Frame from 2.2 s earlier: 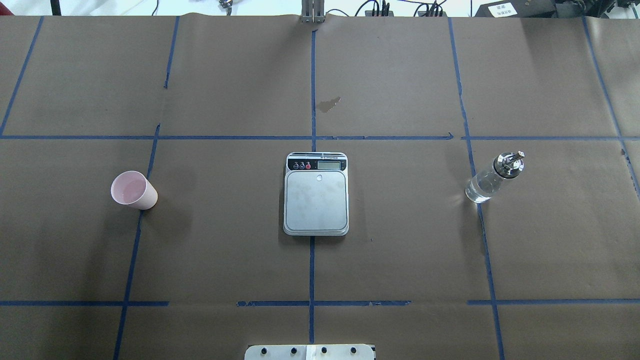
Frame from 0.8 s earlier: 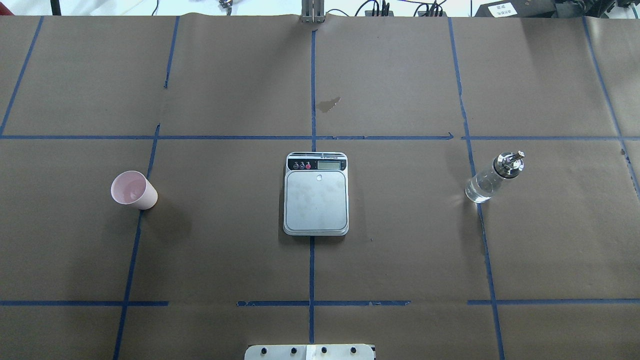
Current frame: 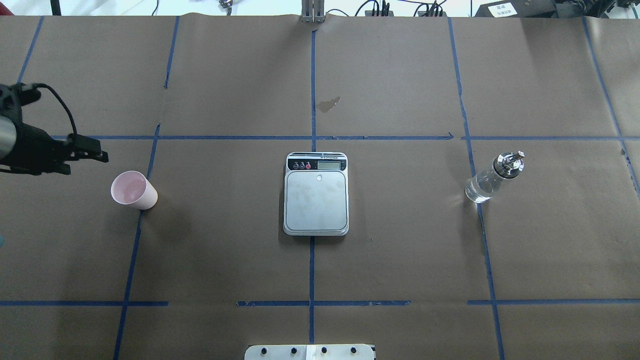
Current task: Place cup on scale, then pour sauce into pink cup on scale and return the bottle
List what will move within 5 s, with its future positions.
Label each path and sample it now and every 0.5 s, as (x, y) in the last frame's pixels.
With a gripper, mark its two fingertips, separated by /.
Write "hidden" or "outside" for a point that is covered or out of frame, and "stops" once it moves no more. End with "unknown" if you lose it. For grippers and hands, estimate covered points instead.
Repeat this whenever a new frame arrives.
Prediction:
pink cup: (134, 190) (134, 190) (134, 190) (133, 190) (140, 176) (168, 140) (255, 146) (313, 172) (317, 182) (314, 185) (312, 184)
robot's left gripper: (68, 167)/(103, 157) (89, 189)/(124, 178) (97, 197)/(132, 187) (108, 199)/(130, 193) (117, 192)/(118, 192) (160, 140)/(161, 140) (262, 155)/(263, 155) (303, 185)/(304, 184) (298, 192)/(300, 191) (290, 197)/(311, 185) (269, 188)/(311, 170)

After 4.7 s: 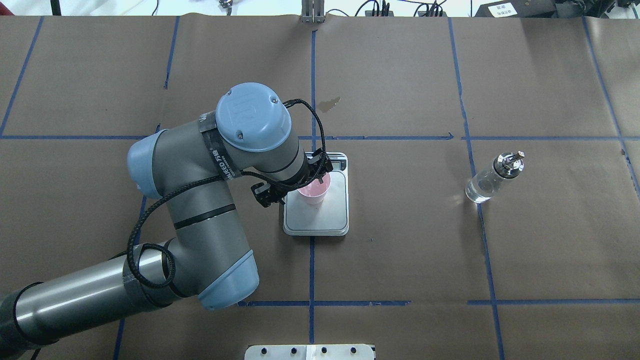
robot's left gripper: (282, 198)/(317, 180) (255, 169)/(298, 151) (190, 118)/(237, 104) (104, 80)/(152, 80) outside/(39, 71) outside stops
robot's right gripper: outside outside (590, 143)/outside (531, 170)/(576, 176) (498, 180)/(542, 181) (483, 180)/(523, 178) (473, 180)/(513, 177) (474, 182)/(513, 179) (470, 185)/(508, 181) stops

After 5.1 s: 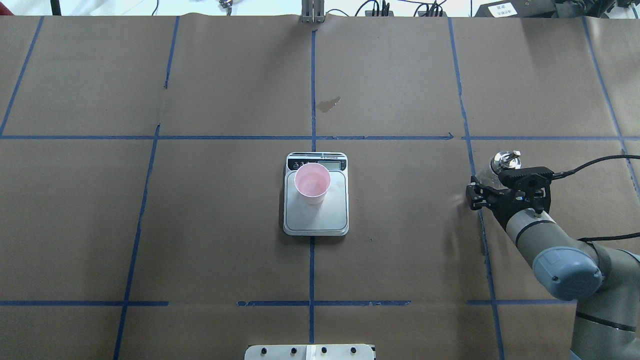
clear glass bottle with metal spout: (494, 176) (490, 168) (469, 152) (453, 140) (439, 131) (425, 121) (397, 137) (389, 136) (383, 132) (384, 123) (385, 120)
robot's right gripper: (472, 180)/(504, 176) (469, 170)/(497, 165) (446, 157)/(475, 145) (424, 143)/(452, 125) (436, 128)/(463, 107) (421, 129)/(442, 105) (394, 145)/(407, 120) (392, 142)/(399, 120) (387, 135)/(389, 116) (391, 126)/(386, 108) (392, 121)/(385, 104)

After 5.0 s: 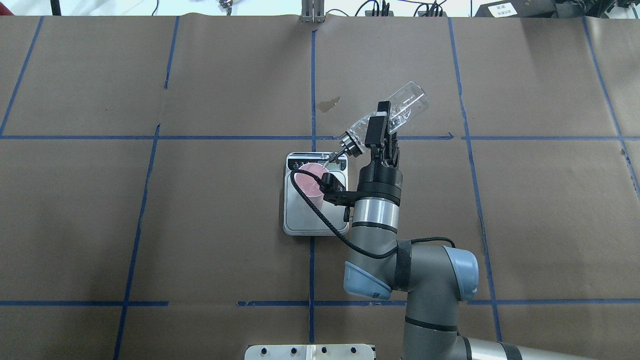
clear glass bottle with metal spout: (385, 120) (387, 122) (382, 131) (376, 135) (399, 143) (454, 139) (495, 130) (494, 132) (487, 140) (489, 149) (491, 158)
robot's right gripper: (392, 121)/(385, 104) (393, 123)/(387, 106) (384, 134)/(388, 115) (367, 146)/(384, 127) (386, 148)/(413, 132) (440, 145)/(471, 132) (482, 140)/(514, 131) (473, 137)/(503, 136) (467, 142)/(495, 145) (467, 153)/(494, 155) (471, 163)/(498, 164)

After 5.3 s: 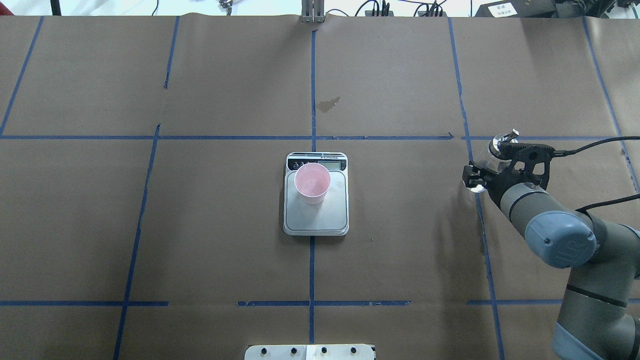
robot's right gripper: (471, 165)/(499, 166) (470, 168)/(497, 169) (474, 171)/(501, 170) (472, 171)/(501, 170) (466, 174)/(504, 172) (466, 191)/(505, 190) (482, 219)/(525, 217) (502, 243)/(552, 242) (552, 206)/(605, 197) (638, 150)/outside outside

